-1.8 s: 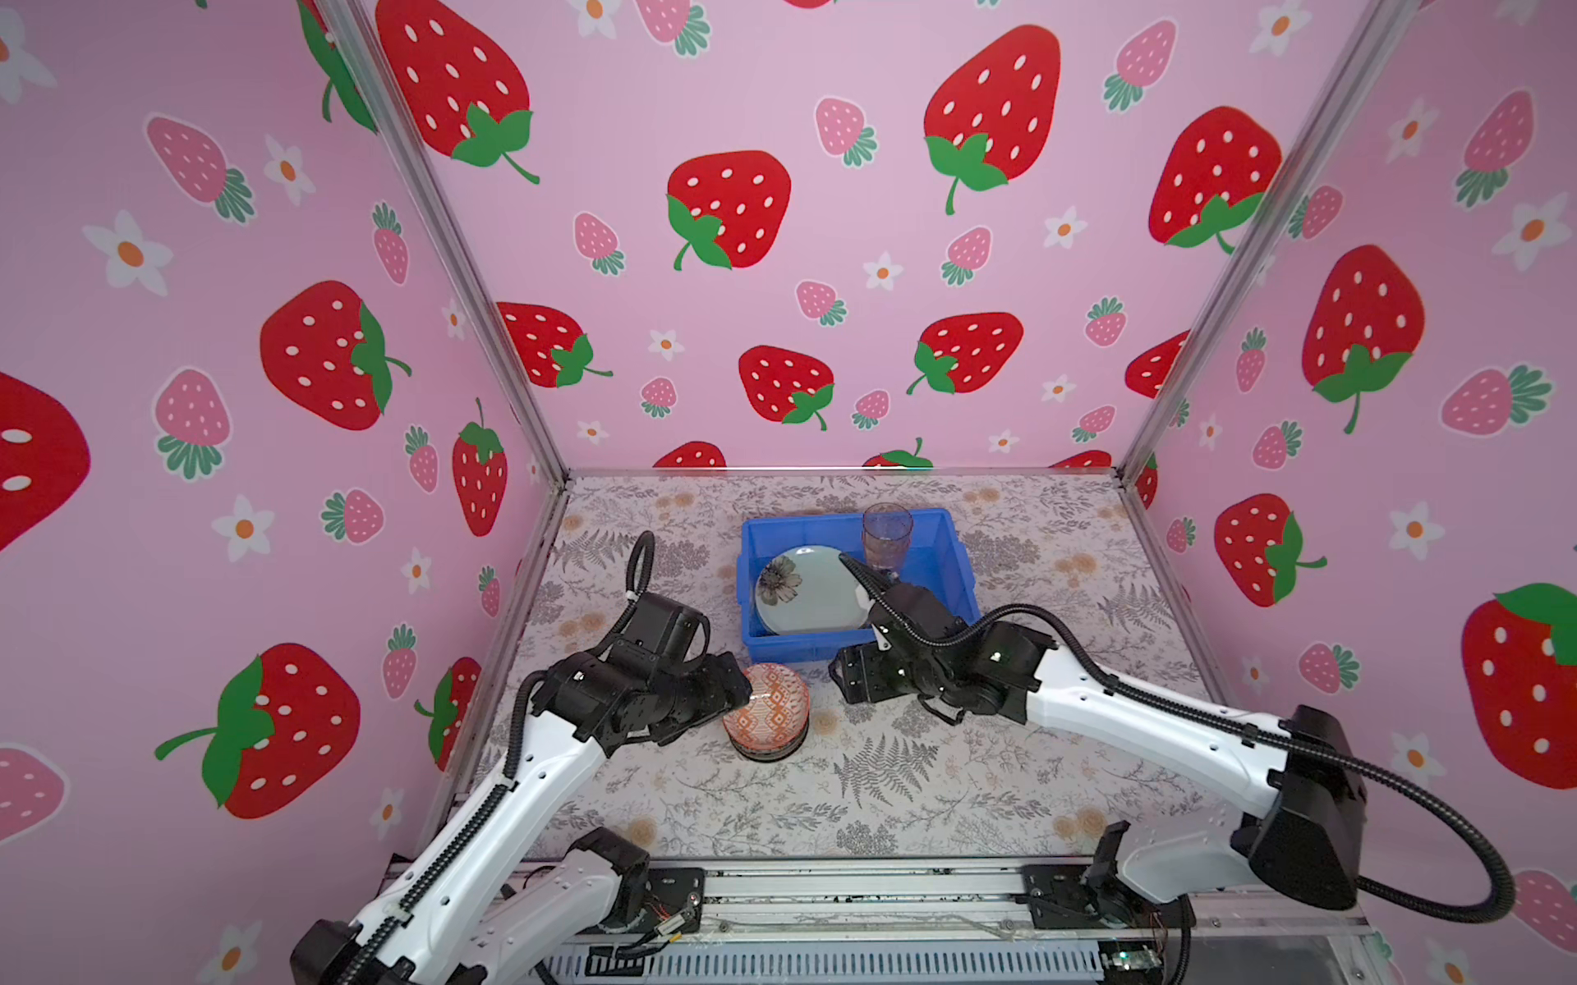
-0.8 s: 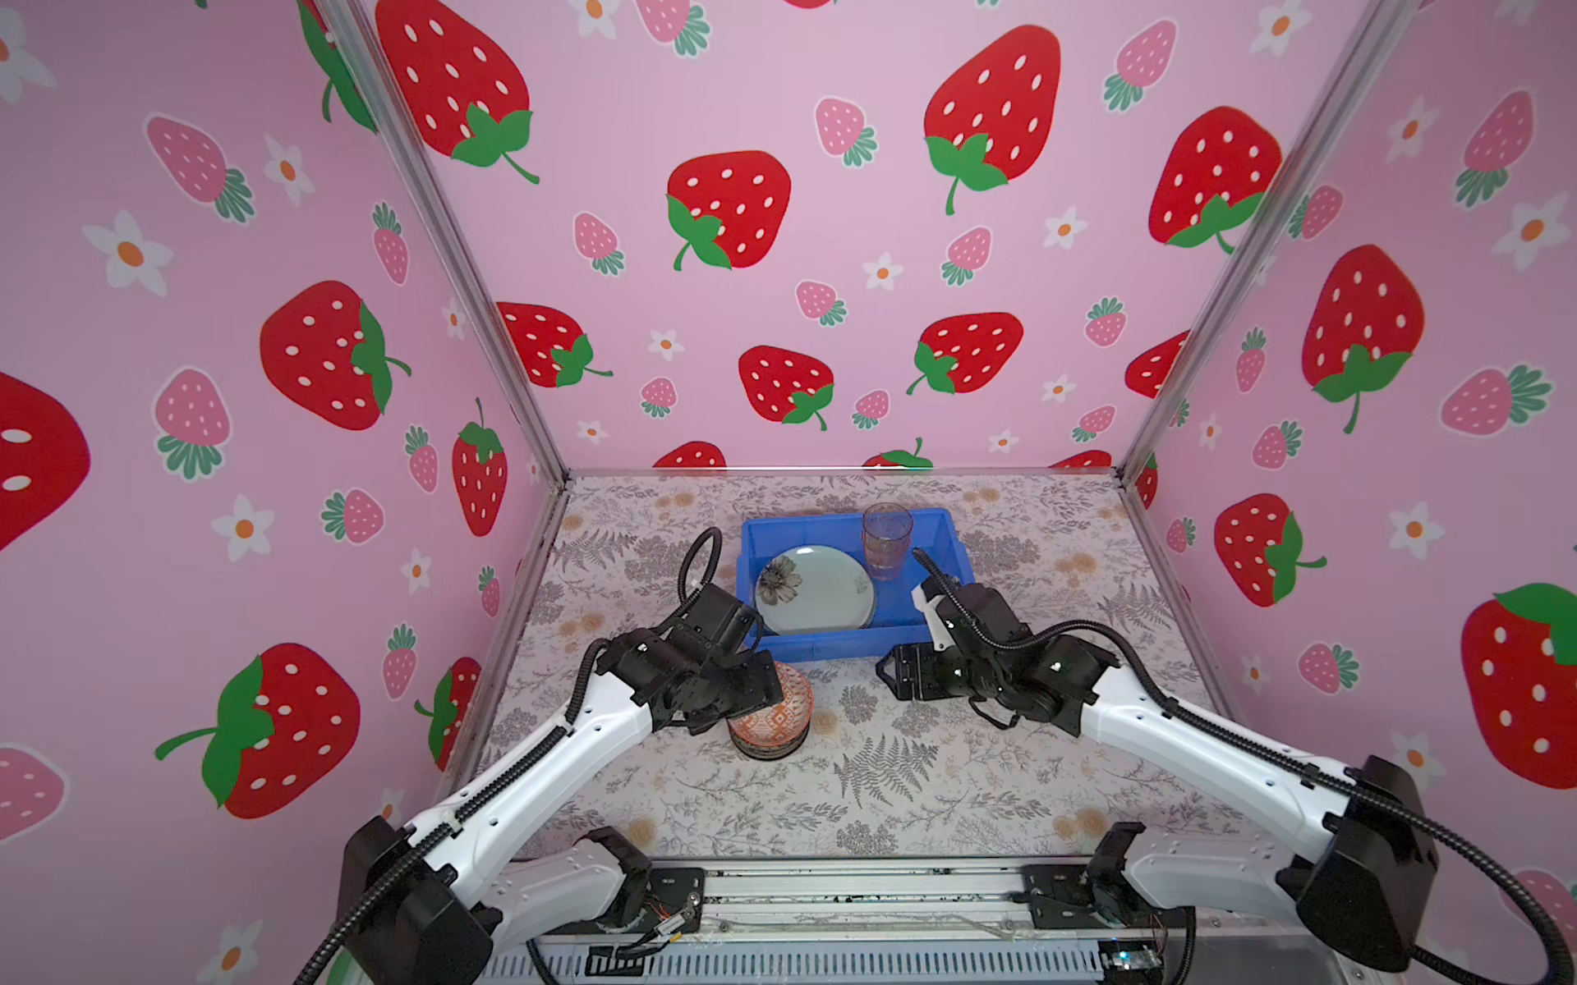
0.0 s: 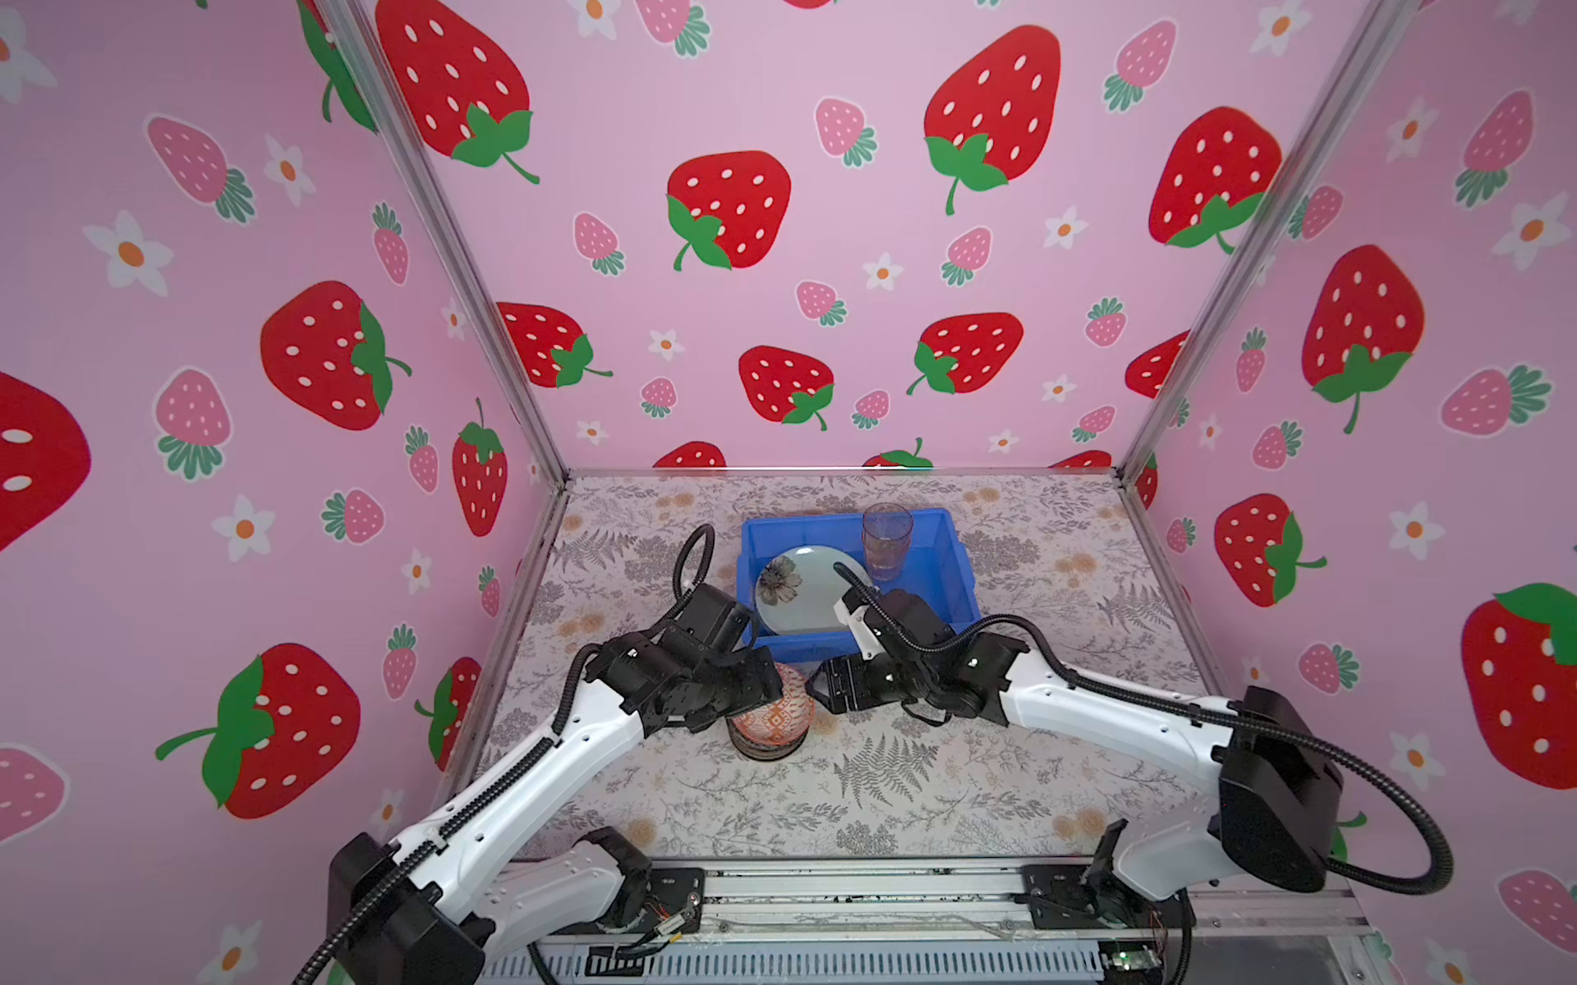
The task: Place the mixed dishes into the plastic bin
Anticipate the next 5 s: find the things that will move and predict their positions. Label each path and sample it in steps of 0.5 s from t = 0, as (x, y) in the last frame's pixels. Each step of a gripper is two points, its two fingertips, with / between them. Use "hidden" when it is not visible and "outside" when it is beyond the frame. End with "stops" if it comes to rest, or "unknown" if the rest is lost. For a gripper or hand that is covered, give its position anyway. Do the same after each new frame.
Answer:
robot's left gripper: (736, 698)/(784, 678) (736, 694)/(783, 672) (733, 692)/(781, 670) (730, 690)/(778, 667) (727, 690)/(776, 666) (725, 693)/(774, 668) (723, 700)/(772, 676) (726, 702)/(772, 680) (733, 689)/(759, 678) stops
robot's right gripper: (804, 689)/(841, 683) (793, 697)/(826, 692) (789, 699)/(814, 696) (792, 703)/(807, 701) (795, 702)/(803, 701) (797, 698)/(801, 697) (800, 694)/(803, 694) (803, 689)/(804, 689) (800, 673)/(802, 673) stops

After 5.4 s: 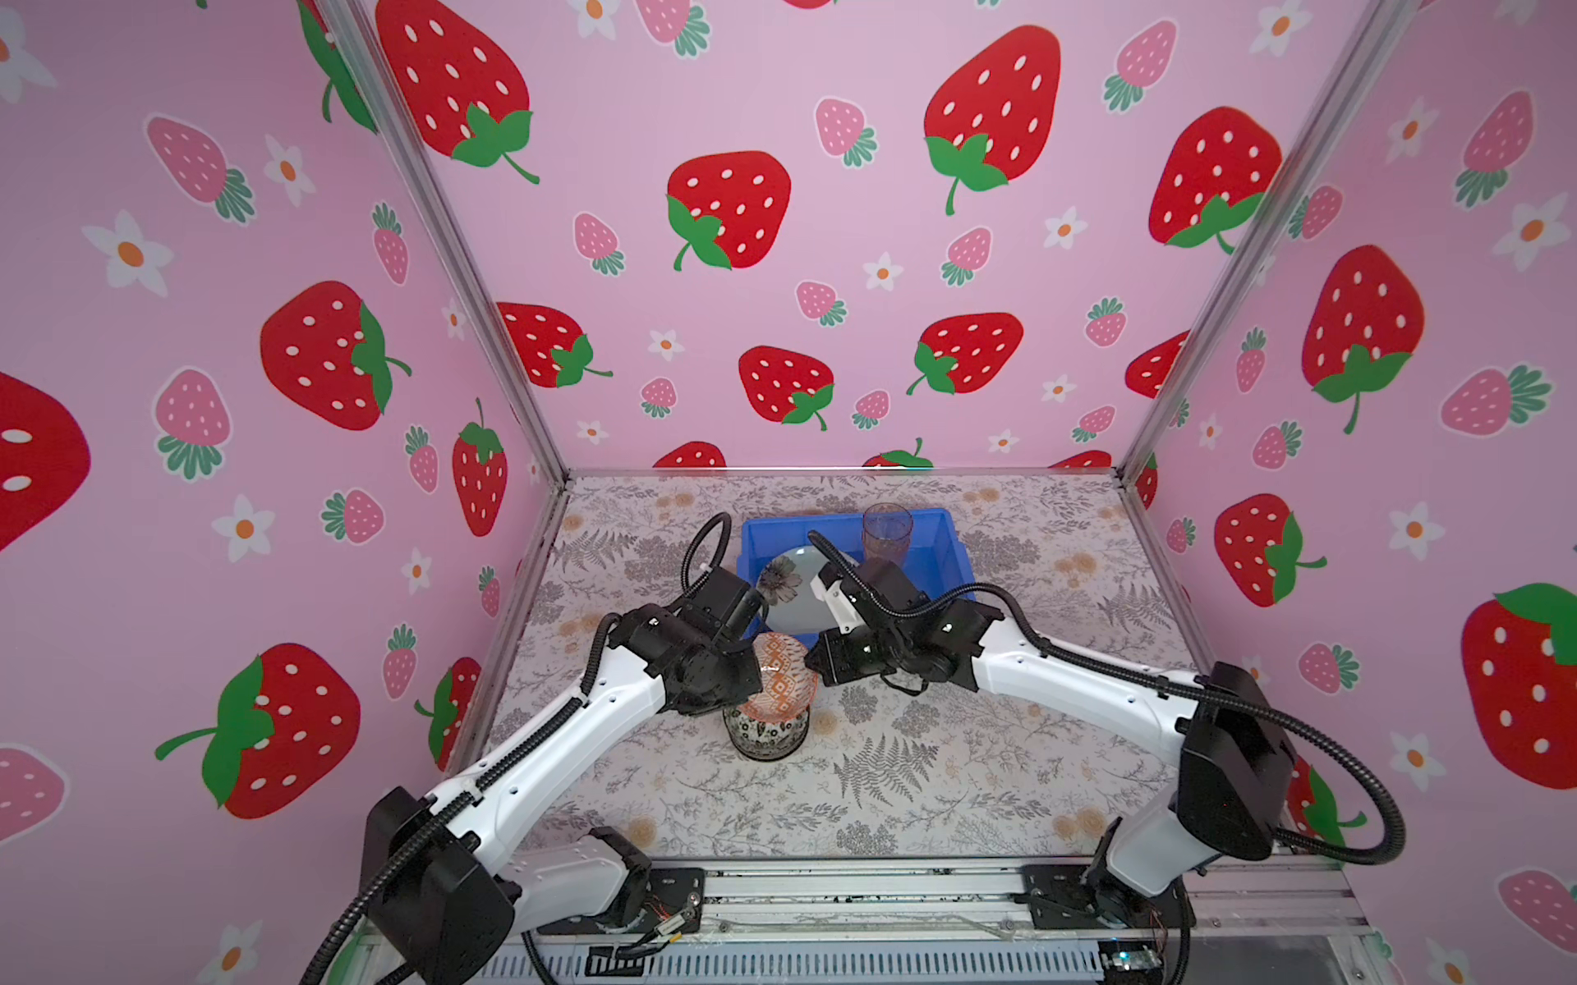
orange patterned bowl: (776, 675) (790, 652) (803, 630) (863, 592) (919, 569) (918, 583) (919, 593) stops
robot's left gripper: (741, 685)/(746, 684) (742, 682)/(746, 681) (763, 648)/(767, 646) (835, 574)/(839, 573) (888, 568)/(891, 568) (887, 584)/(890, 584) (889, 594)/(893, 593) (889, 598)/(901, 597) (889, 587)/(917, 583) (884, 559)/(931, 554) (775, 559)/(839, 552)
robot's right gripper: (805, 661)/(807, 660) (800, 645)/(824, 642) (857, 623)/(889, 625) (941, 594)/(984, 605) (978, 598)/(1021, 614) (981, 611)/(1023, 628) (979, 614)/(1020, 631) (979, 615)/(1020, 632) (979, 615)/(1019, 631) (979, 615)/(1021, 630) (928, 629)/(974, 631)

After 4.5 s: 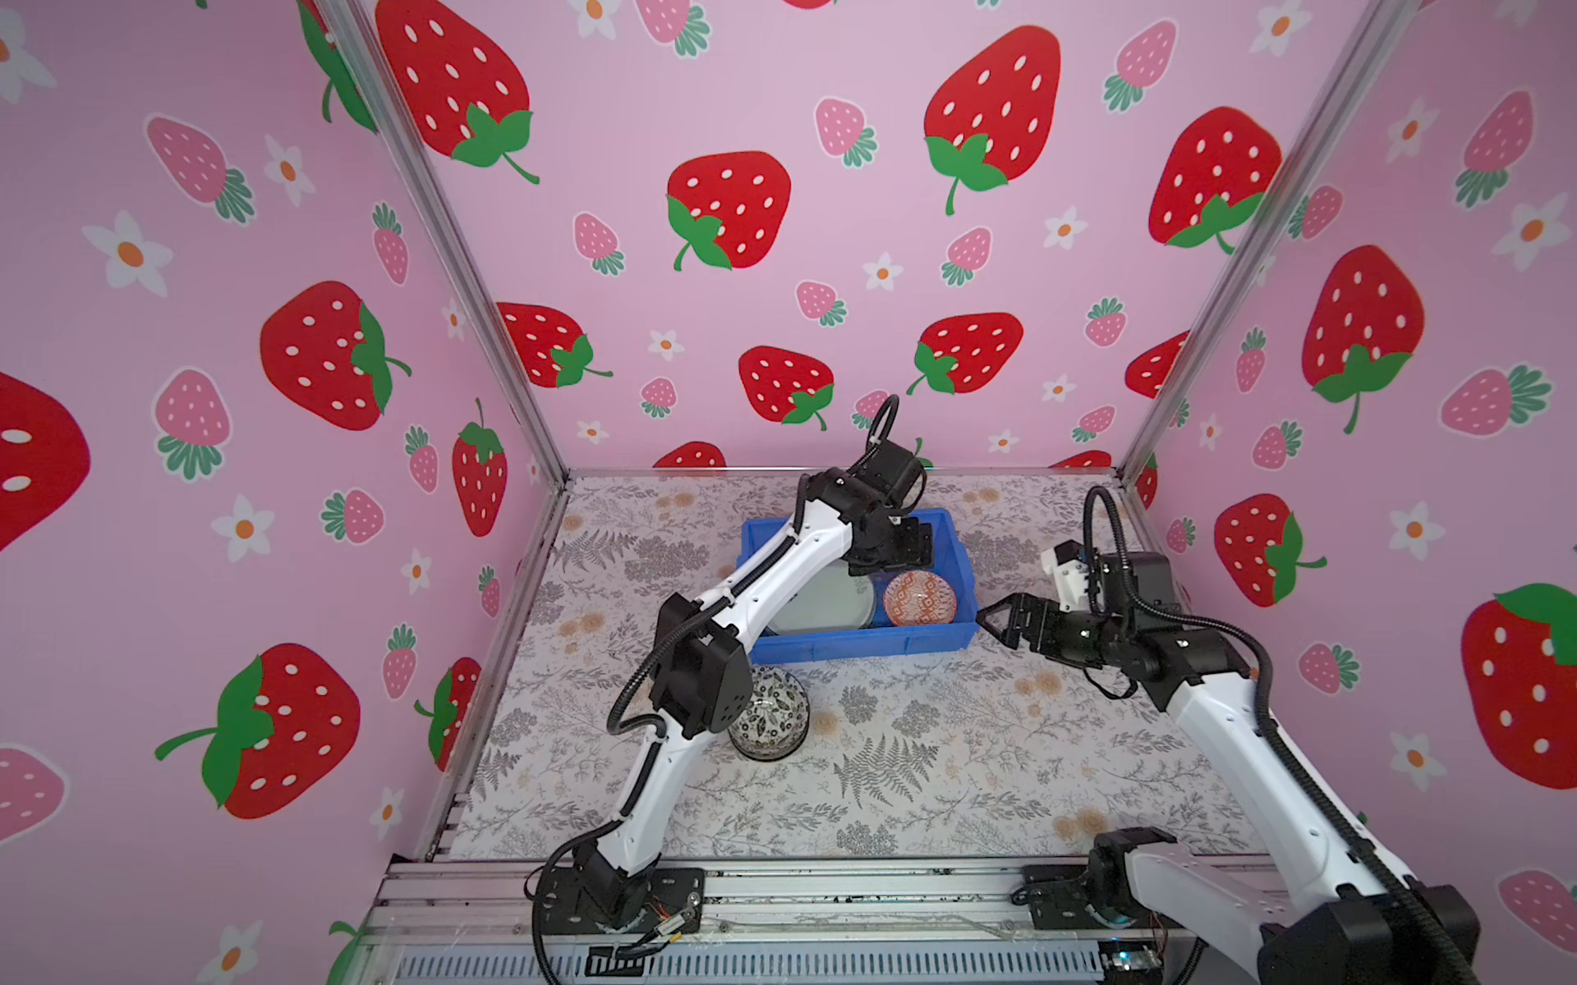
black and white floral bowl: (766, 712) (766, 712) (766, 712) (766, 710) (766, 709) (766, 707) (766, 703) (768, 693) (779, 676) (803, 655) (813, 649)
robot's left gripper: (884, 559)/(931, 554) (775, 559)/(839, 552) (699, 668)/(749, 657) (722, 688)/(747, 683) (731, 696)/(746, 693) (734, 702)/(738, 701) (733, 702)/(736, 701) (732, 694)/(735, 693) (745, 678)/(749, 677) (771, 658)/(775, 657) (778, 654)/(782, 653)
robot's right gripper: (979, 615)/(1021, 630) (928, 629)/(973, 631) (865, 661)/(910, 655) (872, 647)/(916, 642) (890, 632)/(933, 630) (890, 633)/(933, 631) (889, 635)/(930, 633) (884, 636)/(925, 634) (857, 629)/(894, 619) (819, 649)/(852, 636) (828, 639)/(844, 633)

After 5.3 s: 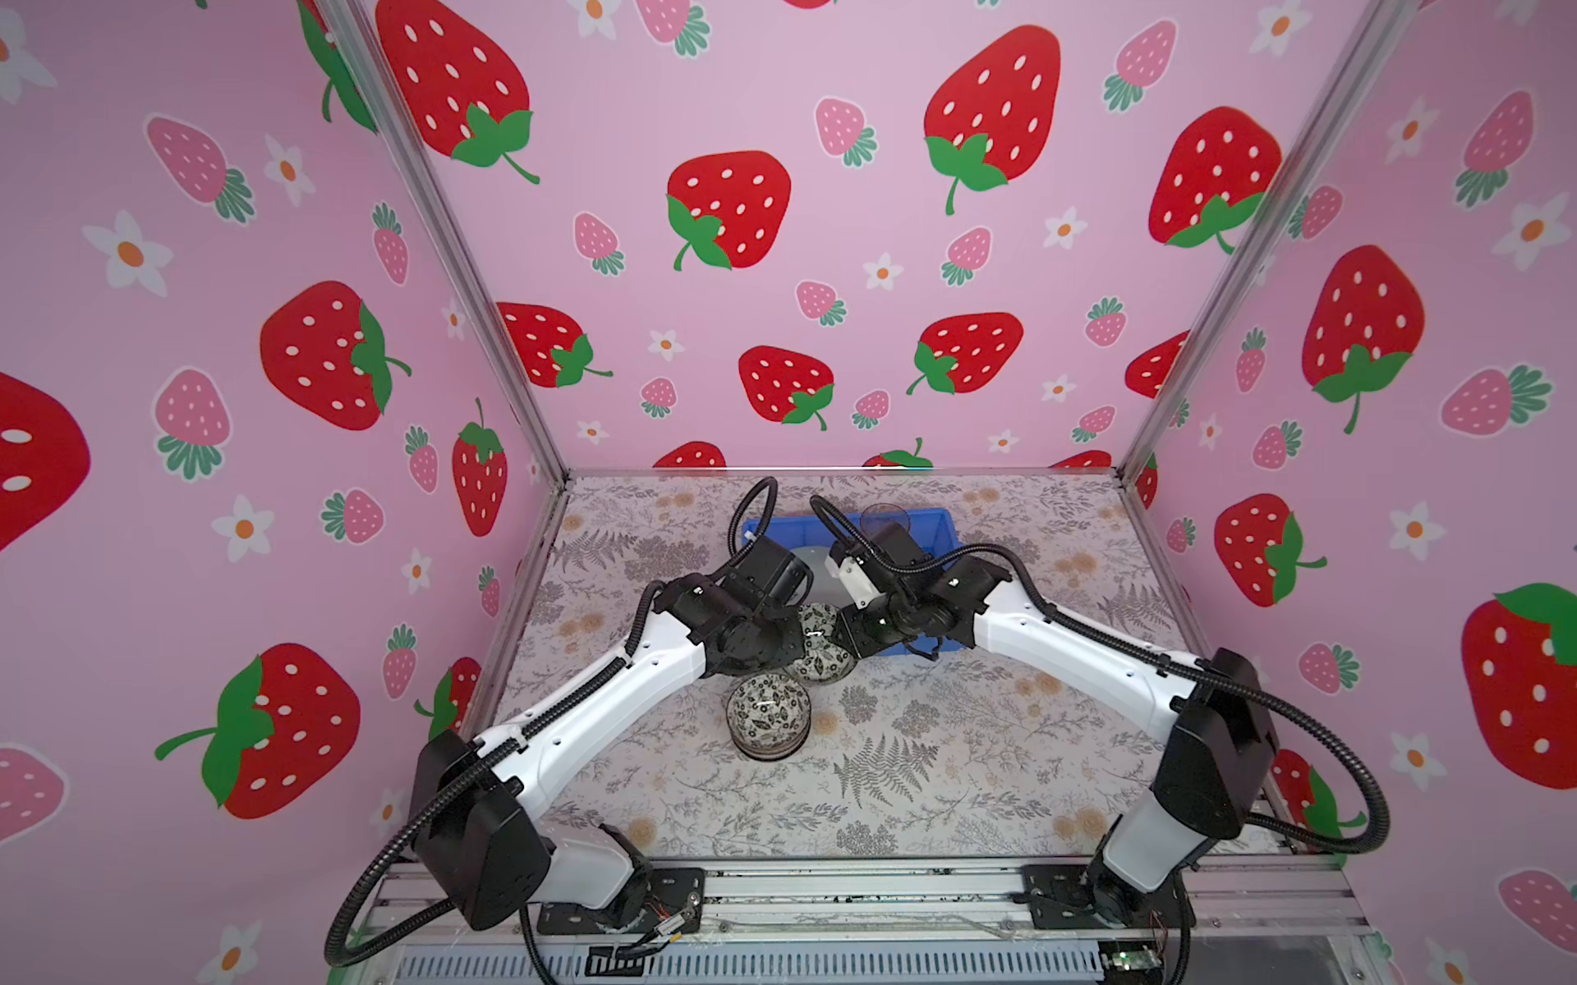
black and white floral bowl: (818, 645) (821, 646) (823, 648) (858, 611) (913, 583) (917, 589) stops
robot's left gripper: (785, 645)/(788, 645) (787, 645)/(791, 645) (780, 642)/(806, 636) (730, 630)/(782, 614) (685, 662)/(739, 639) (672, 674)/(726, 648) (675, 676)/(728, 649) (676, 676)/(729, 649) (677, 676)/(729, 649) (687, 688)/(738, 663) (711, 705)/(747, 686)
robot's right gripper: (829, 640)/(843, 635) (837, 637)/(844, 635) (843, 633)/(847, 632) (885, 597)/(888, 596) (939, 579)/(942, 579) (939, 583)/(942, 583) (944, 583)/(947, 583) (939, 584)/(947, 584) (934, 573)/(956, 574) (939, 553)/(974, 554) (935, 568)/(987, 568)

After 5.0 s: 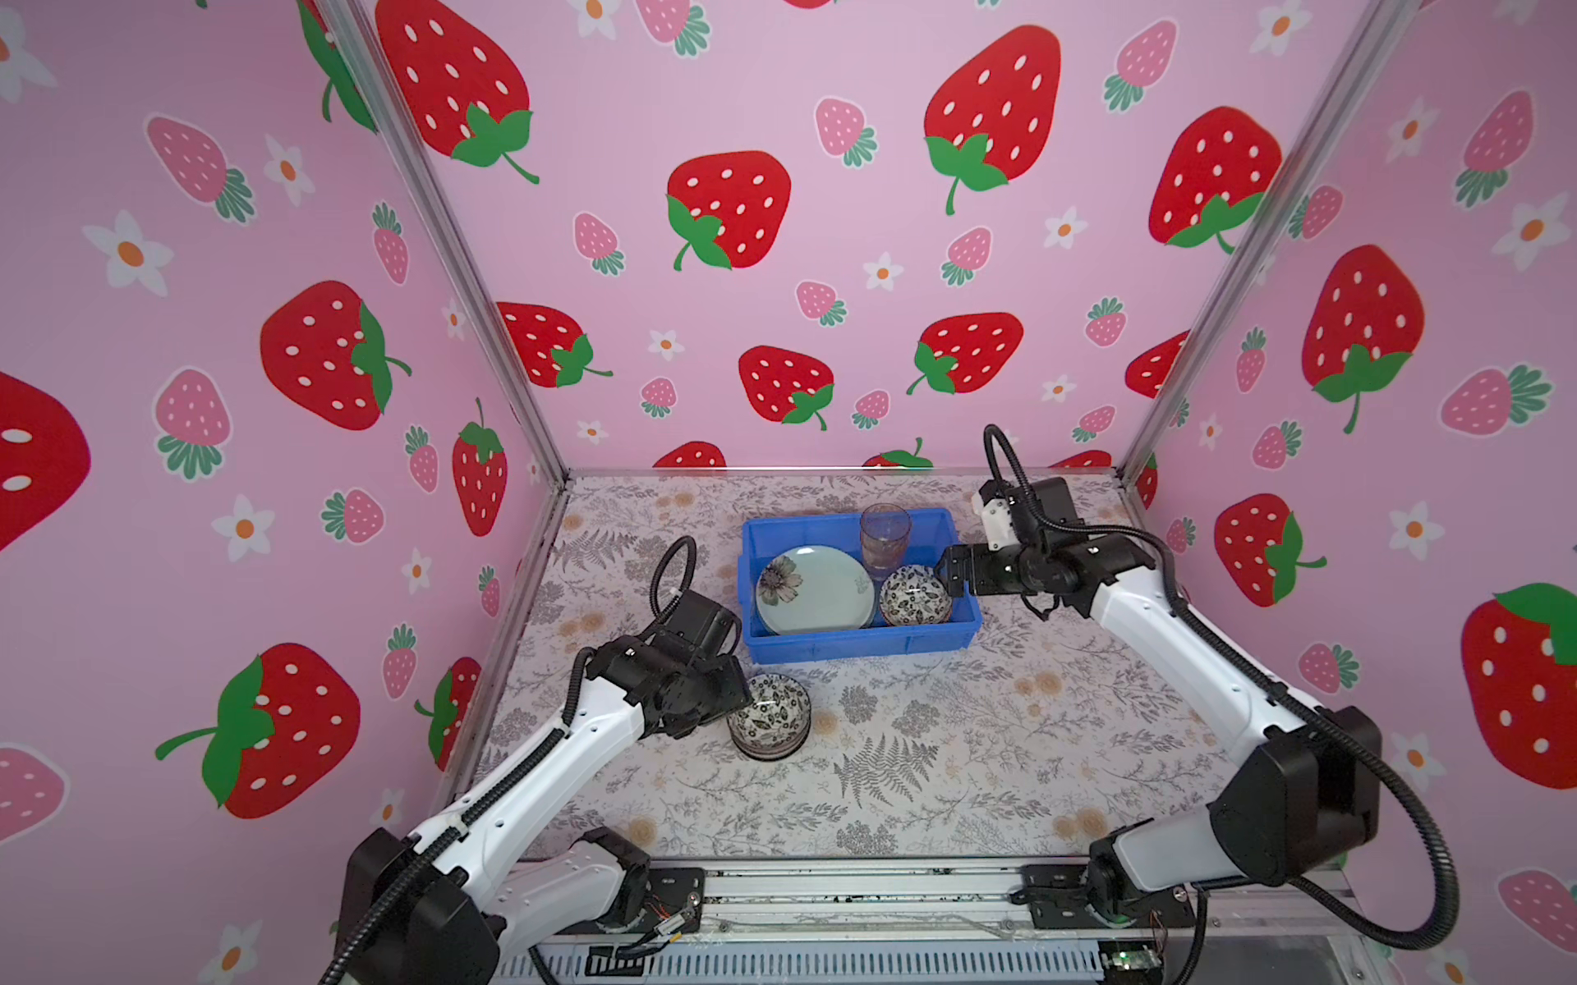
black and white floral bowl: (769, 714) (769, 714) (771, 710) (773, 706) (772, 702) (774, 704) (774, 703) (771, 689) (771, 682) (790, 668) (809, 655)
robot's left gripper: (710, 705)/(747, 686) (730, 706)/(751, 696) (734, 707)/(745, 702) (739, 707)/(742, 705) (736, 706)/(738, 704) (738, 708)/(740, 707) (737, 706)/(739, 705) (735, 695)/(737, 694) (735, 688)/(737, 687) (761, 663)/(763, 663) (781, 645)/(783, 644)
robot's right gripper: (935, 568)/(987, 568) (934, 589)/(984, 590) (930, 587)/(978, 587) (928, 586)/(976, 587) (922, 583)/(968, 584) (920, 582)/(964, 583) (920, 594)/(964, 596) (915, 600)/(958, 601) (876, 614)/(917, 606) (825, 629)/(866, 615) (833, 635)/(861, 626)

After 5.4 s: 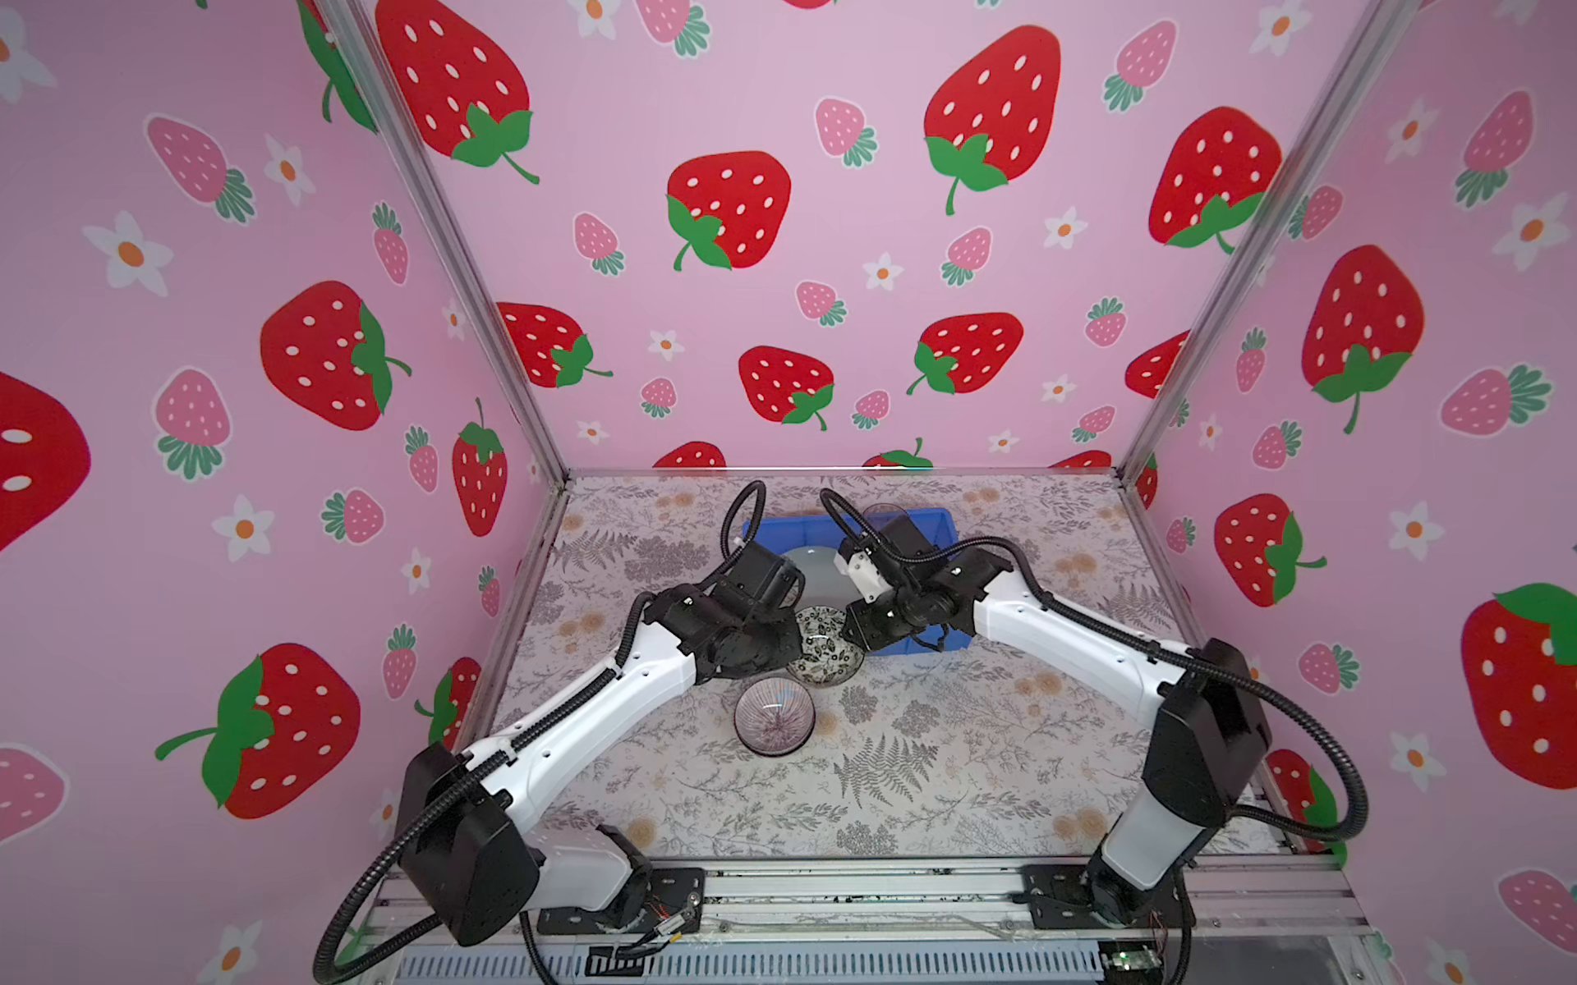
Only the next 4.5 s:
black and white floral bowl: (823, 645) (837, 632) (853, 613) (903, 573) (922, 573) (919, 585) stops
robot's left gripper: (786, 644)/(788, 643) (786, 644)/(792, 642) (741, 636)/(795, 618) (682, 642)/(739, 613) (687, 647)/(744, 620) (682, 663)/(738, 634) (671, 673)/(729, 642) (673, 678)/(730, 647) (683, 691)/(737, 662) (724, 711)/(771, 691)
robot's right gripper: (841, 635)/(852, 631) (844, 631)/(847, 630) (861, 620)/(864, 619) (933, 558)/(937, 557) (951, 558)/(954, 557) (950, 576)/(953, 576) (944, 576)/(947, 576) (933, 587)/(949, 586) (938, 567)/(970, 566) (944, 566)/(1001, 565)

